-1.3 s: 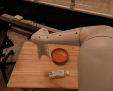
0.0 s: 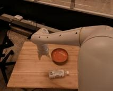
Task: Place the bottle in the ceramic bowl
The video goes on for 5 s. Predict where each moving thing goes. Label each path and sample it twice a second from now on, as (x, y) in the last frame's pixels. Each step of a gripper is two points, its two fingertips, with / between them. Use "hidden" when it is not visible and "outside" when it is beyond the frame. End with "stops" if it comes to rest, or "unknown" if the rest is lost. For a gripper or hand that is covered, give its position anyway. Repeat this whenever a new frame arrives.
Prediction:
robot's right gripper: (40, 60)/(51, 59) (40, 60)/(51, 59) (41, 60)/(52, 59) (47, 64)/(59, 63) (52, 70)/(62, 67) (54, 74)/(63, 67) (55, 76)/(62, 68) (55, 77)/(62, 68) (54, 80)/(60, 71) (52, 81)/(59, 72) (52, 81)/(58, 72)

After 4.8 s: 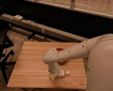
clear plastic bottle with white label: (58, 74) (58, 73) (58, 74) (58, 76) (59, 80) (59, 77) (59, 70) (61, 63) (62, 58) (62, 55) (62, 53)
robot's right gripper: (52, 81)/(58, 72) (52, 80)/(58, 71) (53, 80)/(58, 71) (52, 81)/(58, 72) (53, 79)/(57, 73) (55, 73)/(55, 72) (56, 65)/(57, 64) (59, 59)/(59, 59) (60, 54)/(60, 54) (60, 51)/(61, 51) (60, 49)/(60, 48)

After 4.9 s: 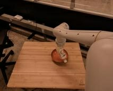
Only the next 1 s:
clear plastic bottle with white label: (62, 53) (62, 52) (60, 53)
robot's right gripper: (60, 50)/(60, 49) (59, 49)/(61, 47) (54, 53)/(61, 47)

